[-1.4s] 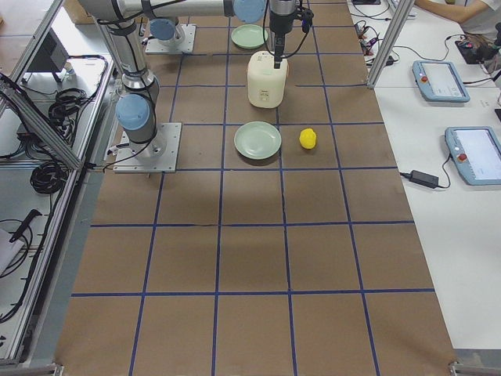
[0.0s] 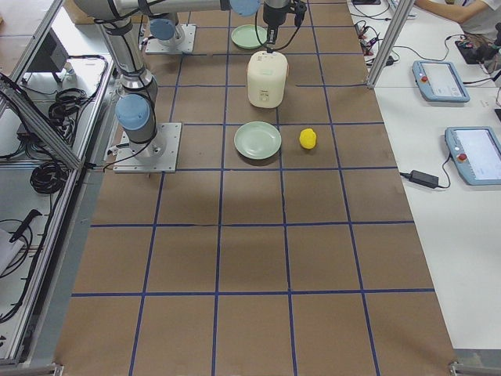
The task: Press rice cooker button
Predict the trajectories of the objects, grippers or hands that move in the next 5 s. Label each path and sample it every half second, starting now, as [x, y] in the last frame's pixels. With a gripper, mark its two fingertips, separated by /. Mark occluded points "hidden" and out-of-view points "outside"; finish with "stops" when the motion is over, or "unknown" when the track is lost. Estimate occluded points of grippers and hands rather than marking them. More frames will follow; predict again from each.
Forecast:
black robot gripper: [268, 52]/[271, 52] [266, 56]/[269, 56] [265, 59]/[268, 59] [265, 64]/[268, 64] [265, 68]/[268, 68] [266, 70]/[269, 70] [266, 72]/[269, 72] [265, 73]/[268, 73] [266, 70]/[270, 70] [270, 65]/[273, 65] [273, 59]/[276, 59]

